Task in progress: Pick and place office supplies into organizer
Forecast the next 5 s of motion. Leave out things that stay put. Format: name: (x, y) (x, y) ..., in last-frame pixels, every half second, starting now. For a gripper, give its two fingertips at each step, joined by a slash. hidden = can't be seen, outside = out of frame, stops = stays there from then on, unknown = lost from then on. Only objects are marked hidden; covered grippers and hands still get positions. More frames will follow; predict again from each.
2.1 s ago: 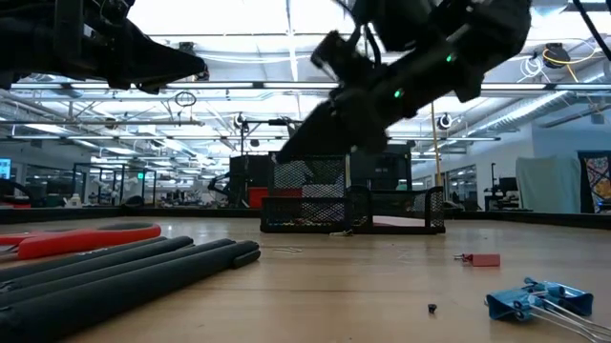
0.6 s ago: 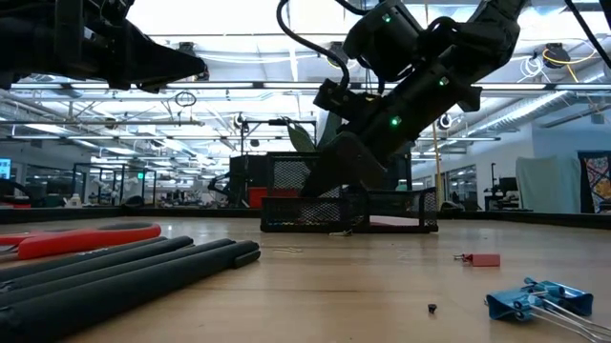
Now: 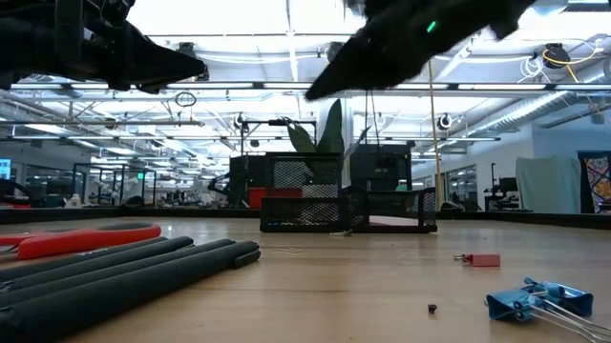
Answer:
blue binder clip: (559, 296) (559, 296) (559, 296) (559, 296) (559, 296) (558, 296) (531, 290) (502, 283) (473, 256) (439, 145) (367, 68)
robot's right gripper: (311, 89)/(311, 90) (388, 52)/(387, 53) (484, 146)/(483, 146) (598, 127)/(503, 162) (538, 187)/(465, 196) (577, 280)/(495, 269) (513, 277)/(459, 263) (495, 277)/(447, 260) (496, 281)/(475, 274) (457, 149)/(441, 153) (375, 30)/(372, 36)

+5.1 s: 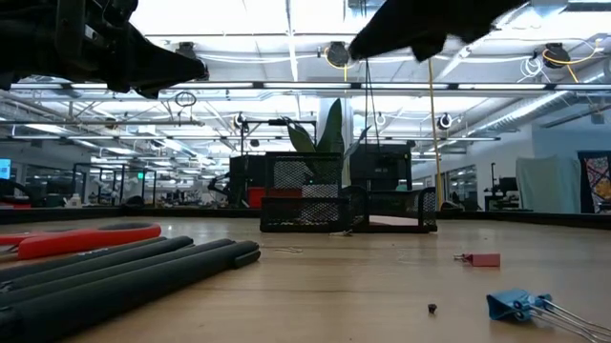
blue binder clip: (351, 53) (311, 142) (310, 169) (304, 198) (304, 214) (304, 220) stops
pink binder clip: (480, 260) (480, 260) (480, 260) (480, 260) (480, 260) (480, 260) (480, 260) (480, 260) (480, 260) (480, 260) (453, 255)
robot's left gripper: (204, 69)/(202, 67) (204, 71)/(202, 69) (205, 72)/(203, 70) (207, 75)/(206, 73) (207, 75)/(206, 73) (207, 76)/(205, 74) (206, 82)/(204, 81) stops
robot's right gripper: (356, 53)/(354, 56) (310, 136)/(311, 136) (307, 164)/(307, 164) (306, 189)/(307, 188) (305, 189)/(307, 186) (302, 91)/(302, 95) (348, 73)/(344, 76) (393, 135)/(392, 135) (461, 101)/(453, 105) (504, 224)/(501, 224) (470, 269)/(469, 269)

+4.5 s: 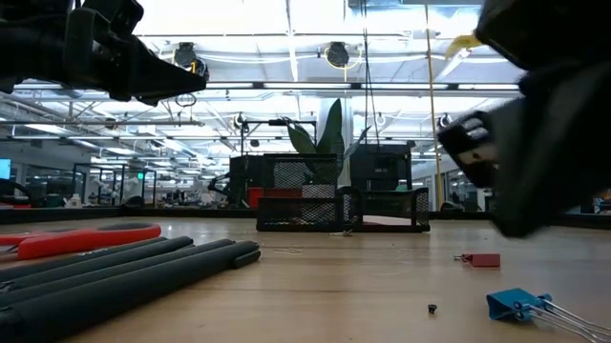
pink binder clip: (480, 260) (453, 255) (438, 251) (432, 246) (438, 246) (445, 247) (445, 247) (445, 247) (445, 247) (444, 246) (377, 257)
robot's right gripper: (504, 224)/(501, 224) (470, 269)/(469, 269) (437, 253)/(436, 253) (398, 203)/(398, 203) (434, 247)/(434, 247) (464, 214)/(464, 214) (420, 158)/(415, 165) (439, 185)/(436, 189) (439, 224)/(436, 224) (452, 243)/(449, 240) (449, 242)/(449, 241)

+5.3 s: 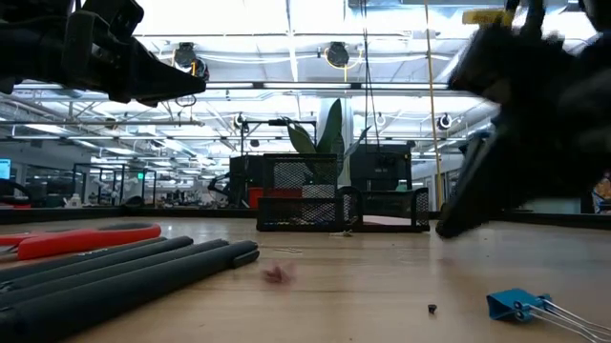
blue binder clip: (531, 310) (531, 310) (531, 310) (531, 310) (462, 290) (445, 285) (445, 285) (441, 281) (436, 276) (440, 273) (442, 272)
pink binder clip: (278, 274) (290, 290) stops
robot's left gripper: (206, 85)/(204, 84) (206, 85)/(204, 84) (206, 85)/(204, 84) (205, 86)/(204, 84) (205, 90)/(203, 88) (205, 91)/(203, 89) (204, 92)/(203, 91) (204, 96)/(202, 94) (203, 101)/(201, 100) stops
robot's right gripper: (440, 222)/(439, 222) (454, 185)/(451, 186) (528, 112)/(524, 114) outside outside (478, 201)/(475, 202) (465, 144)/(432, 167) (435, 217)/(417, 216) (433, 263)/(422, 255) (421, 198)/(409, 200) (423, 162)/(406, 170)

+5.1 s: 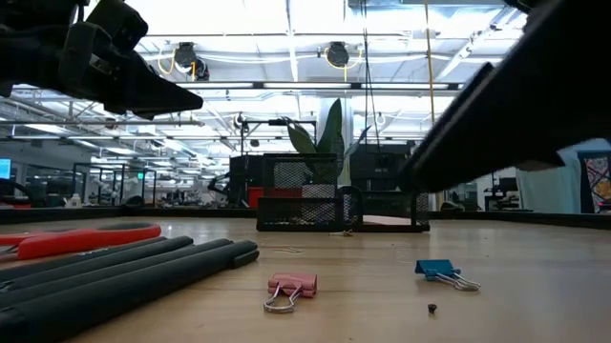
small black screw: (432, 309) (432, 309) (476, 299) (520, 289) (536, 284) stops
robot's left gripper: (203, 103)/(201, 101) (203, 103)/(201, 101) (203, 103)/(201, 101) (203, 104)/(201, 102) (202, 104)/(201, 103) (202, 104)/(201, 102) (200, 104)/(198, 103) (183, 105)/(181, 103) (69, 111)/(62, 104) outside outside
robot's right gripper: (425, 170)/(408, 178) (411, 187)/(390, 192) (458, 318)/(458, 318) (515, 291)/(515, 291) (485, 260)/(485, 260) (418, 257)/(418, 257) (381, 149)/(379, 151) (386, 28)/(380, 34) (404, 27)/(404, 27) (404, 20)/(404, 20) (404, 16)/(404, 16)

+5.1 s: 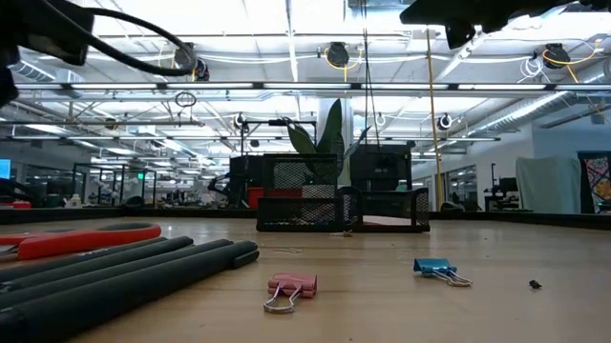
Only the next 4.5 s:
robot's left gripper: outside outside/(1, 215) (10, 212)/(15, 215) (6, 238)/(8, 253) outside outside outside outside outside (52, 178)/(52, 178)

